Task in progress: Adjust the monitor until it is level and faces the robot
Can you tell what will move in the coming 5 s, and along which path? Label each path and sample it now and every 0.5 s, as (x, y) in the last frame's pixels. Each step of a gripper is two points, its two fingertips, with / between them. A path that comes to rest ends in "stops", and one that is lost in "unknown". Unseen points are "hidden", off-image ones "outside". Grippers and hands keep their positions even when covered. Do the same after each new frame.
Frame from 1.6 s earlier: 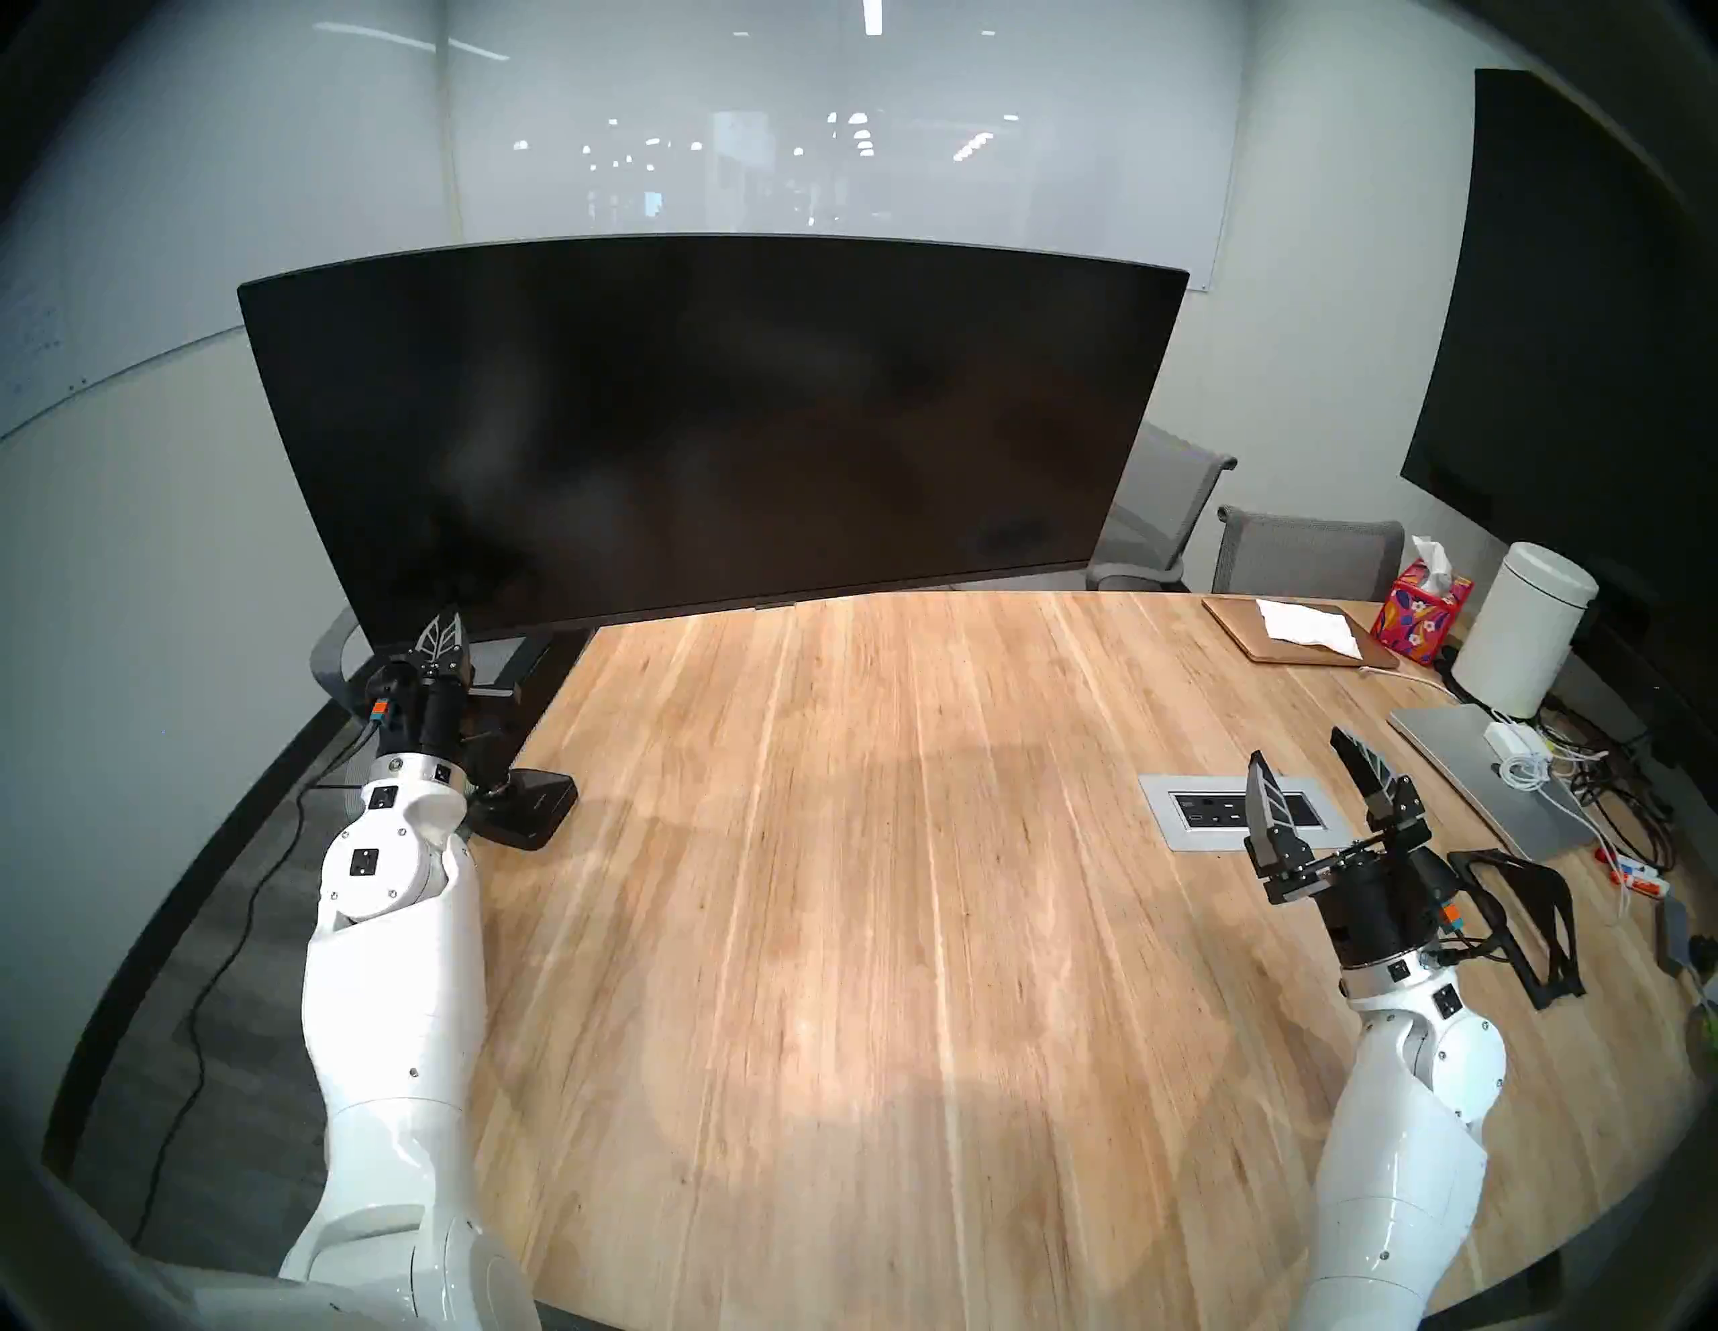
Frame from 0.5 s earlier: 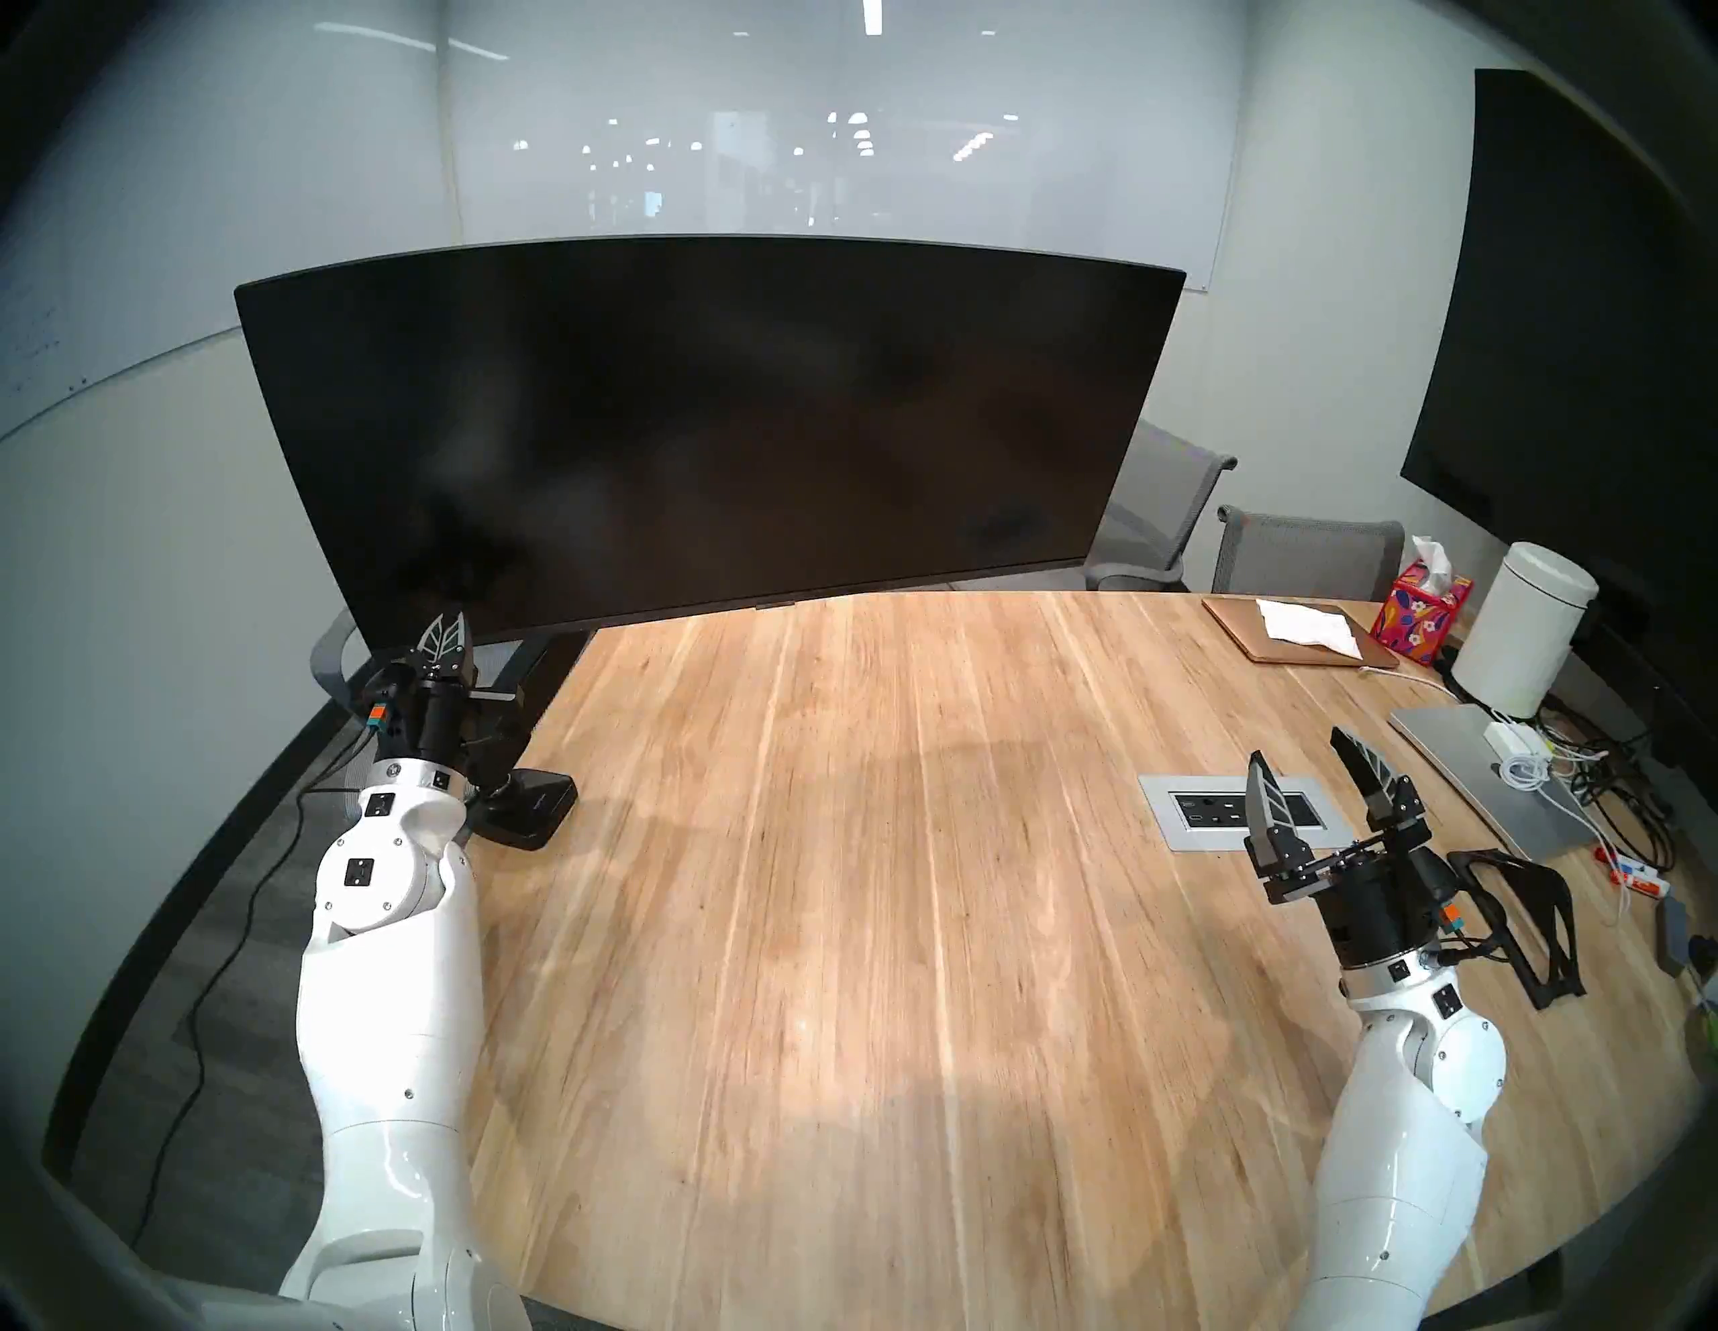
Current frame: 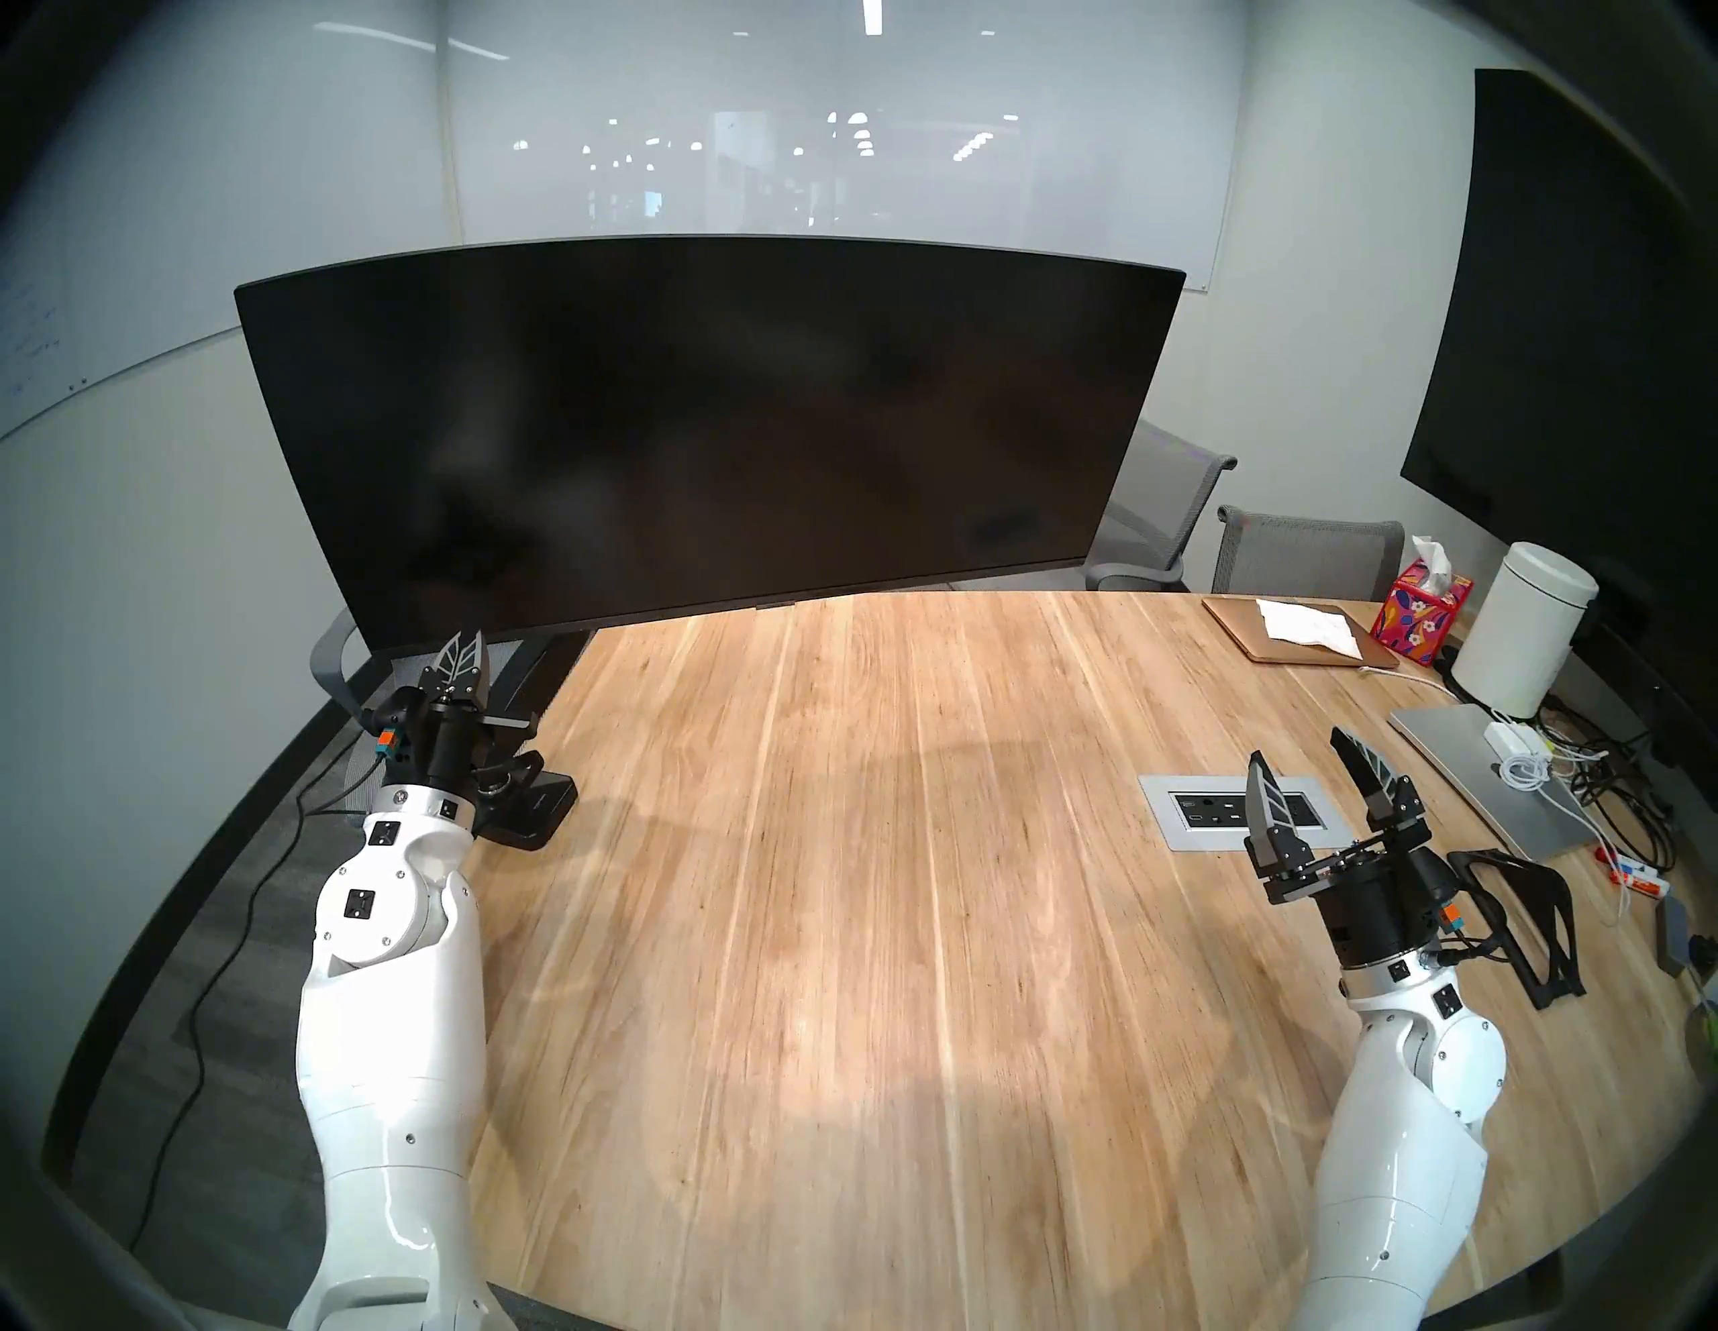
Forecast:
robot's left gripper: (473, 621)/(476, 621) (503, 668)/(506, 669) (500, 673)/(503, 674) (522, 682)/(526, 683) (548, 700)/(552, 701) (565, 728)/(569, 729) (578, 747)/(581, 748) (548, 729)/(551, 729) (489, 682)/(493, 682) (441, 676)/(444, 676) (424, 640)/(427, 641)

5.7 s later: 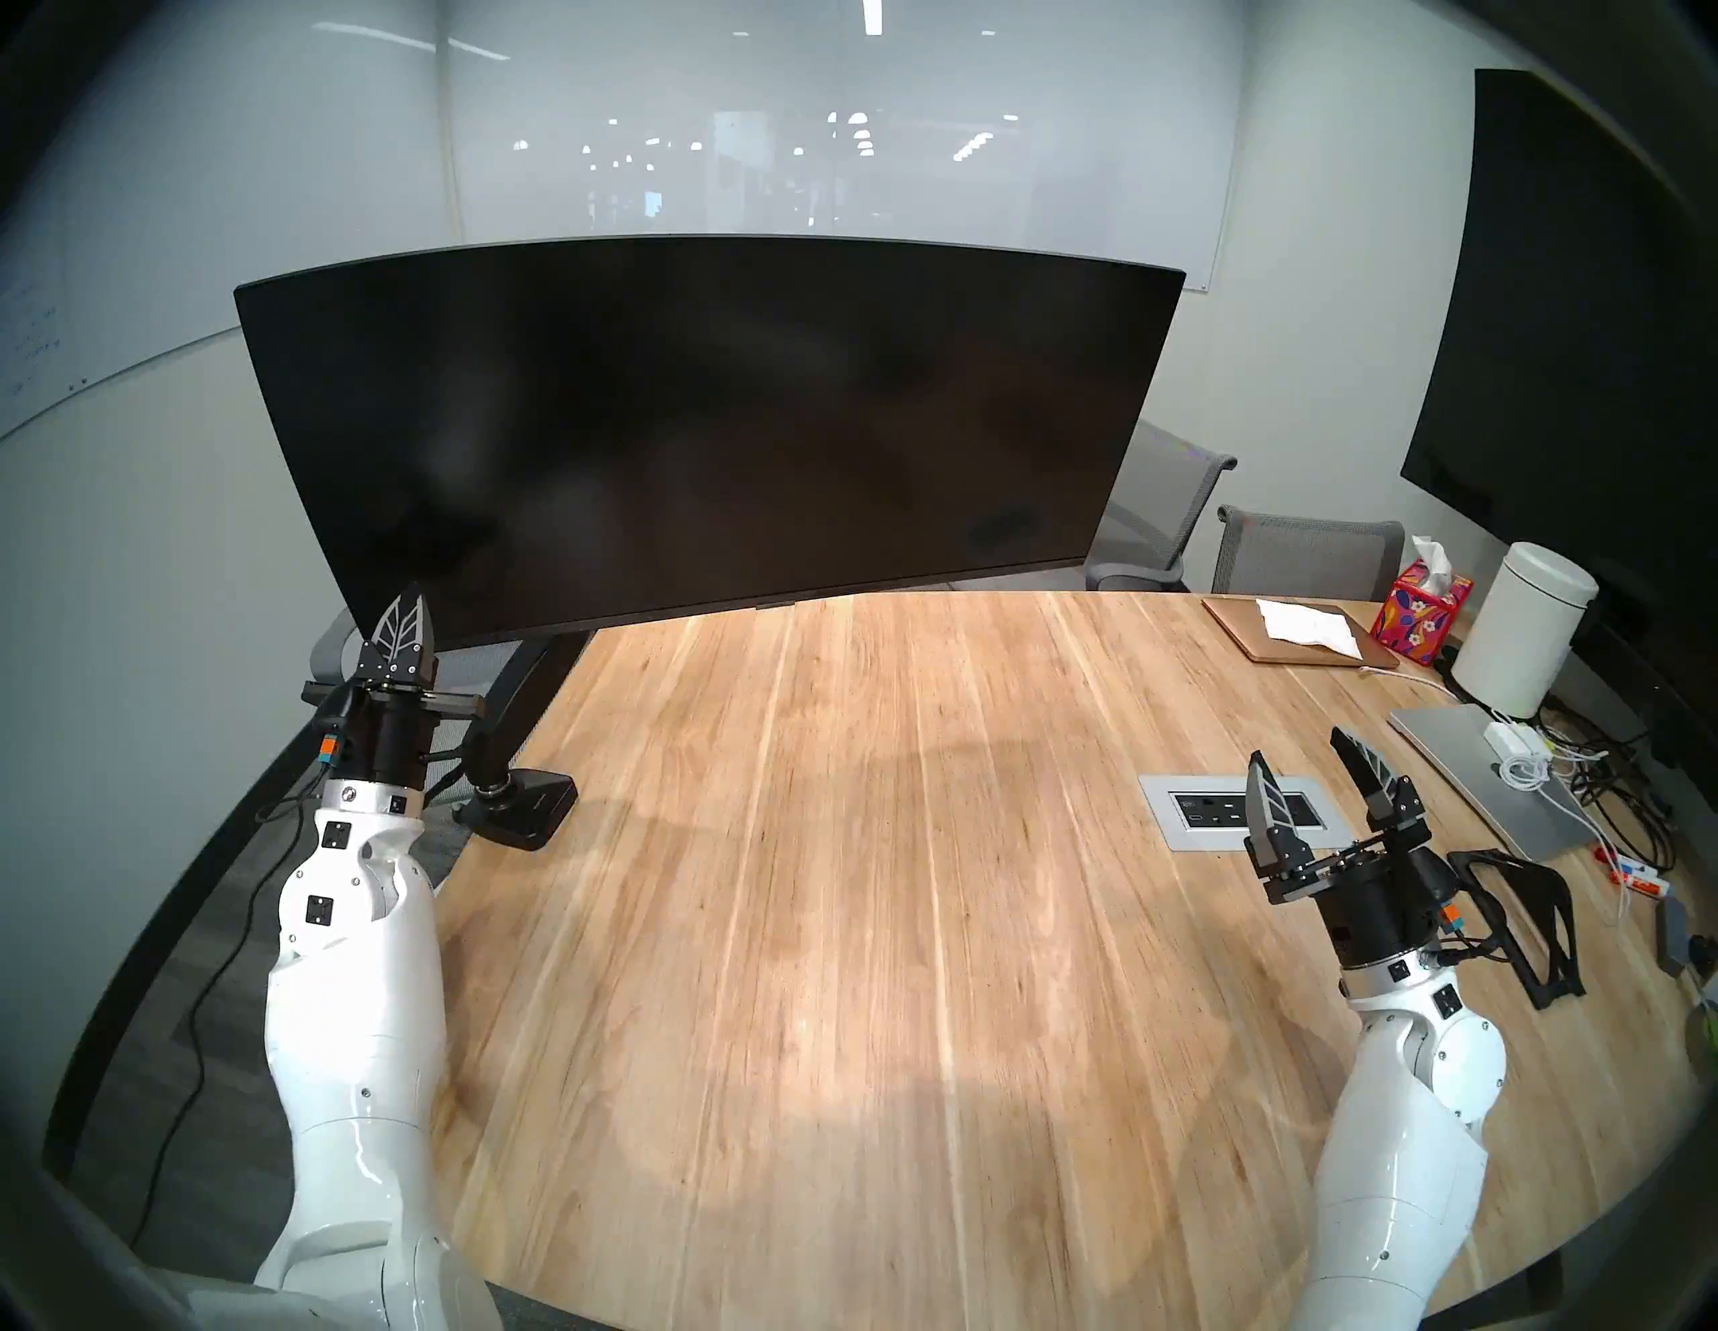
robot's left gripper: (411, 581)/(415, 581) (409, 554)/(412, 554) (407, 530)/(410, 530) (414, 526)/(417, 526) (415, 522)/(418, 523) stops

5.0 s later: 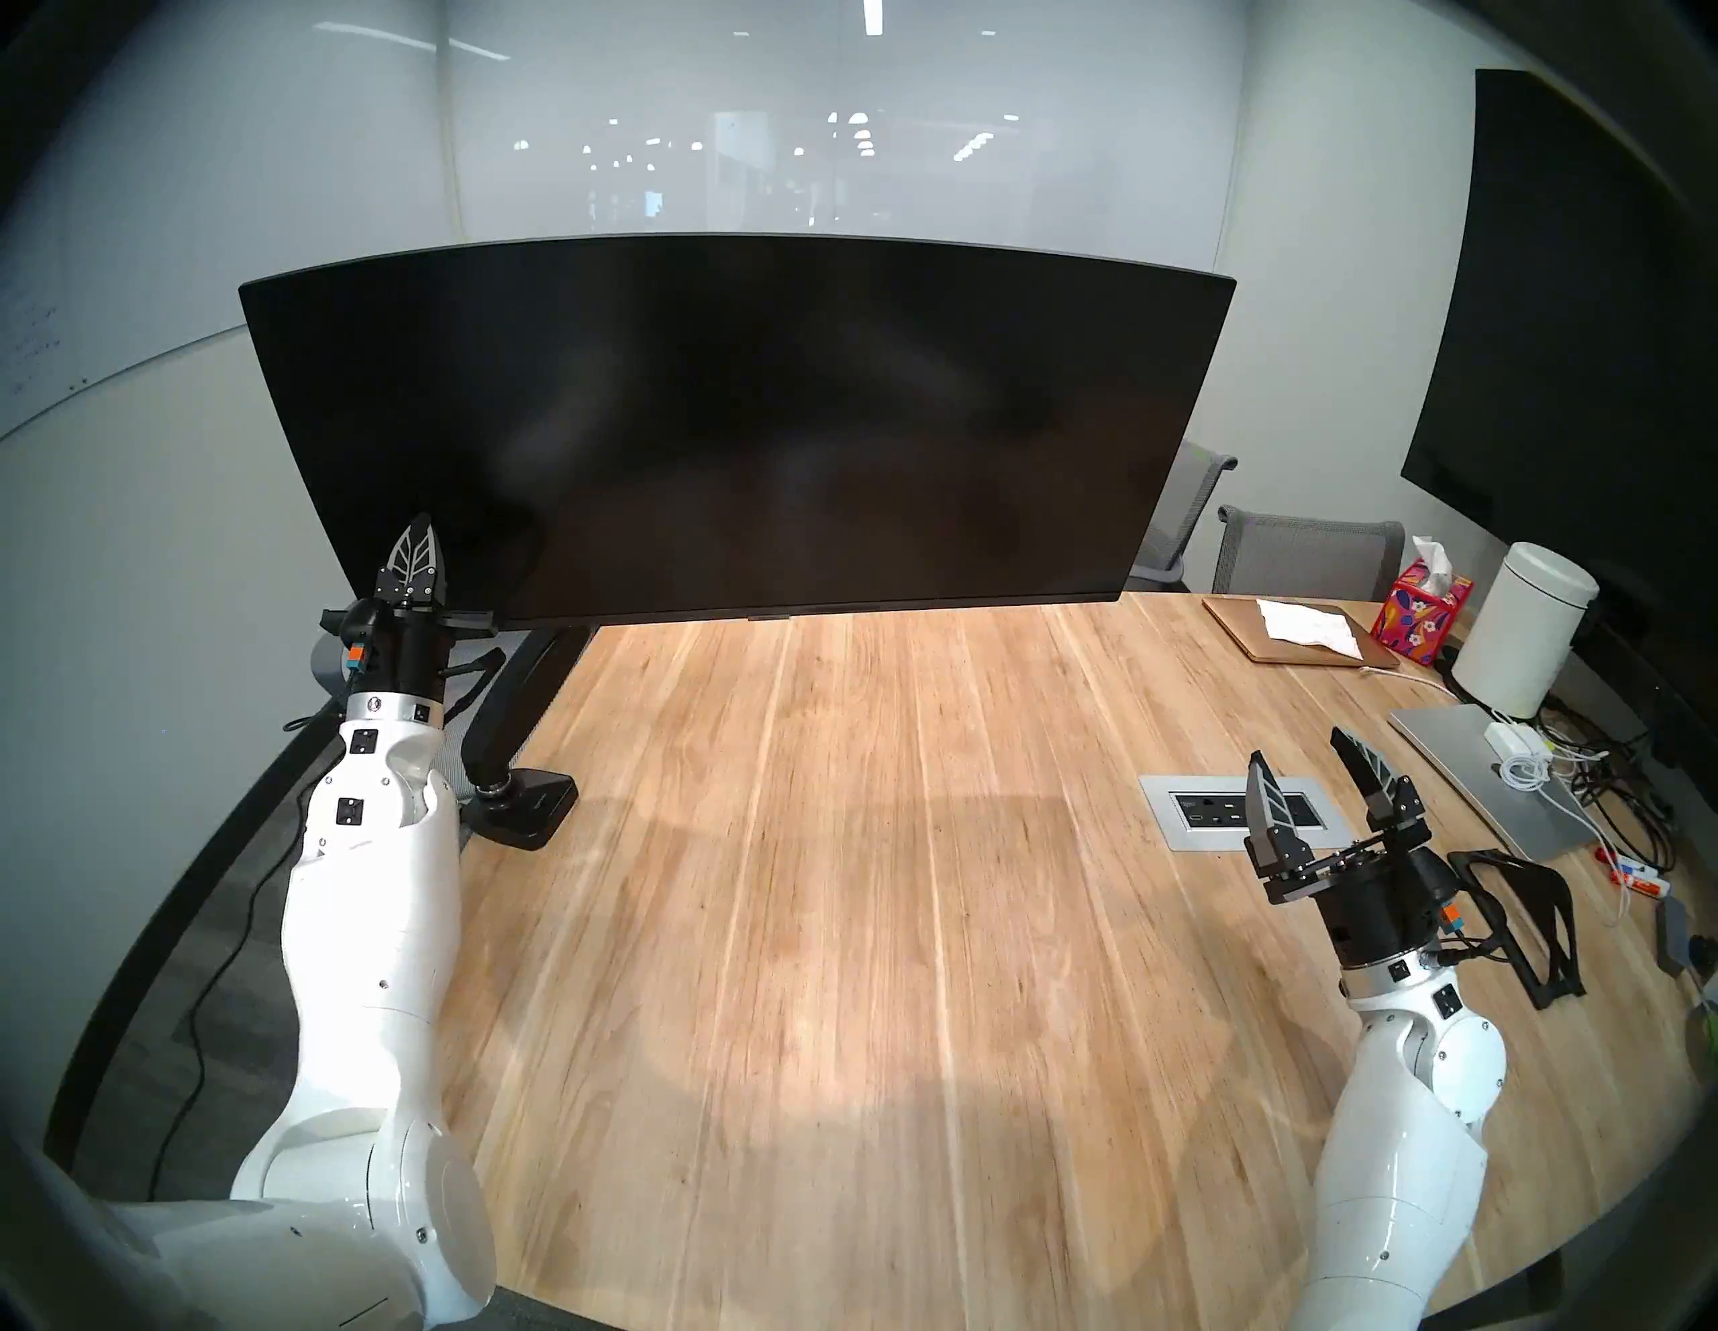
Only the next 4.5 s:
robot's left gripper: (421, 512)/(424, 512) (441, 530)/(444, 530) (473, 574)/(476, 575) (509, 658)/(512, 659) (552, 700)/(555, 701) (608, 715)/(610, 717) (640, 720)/(642, 722) (662, 710)/(664, 712) (680, 693)/(682, 695) (664, 673)/(729, 727)

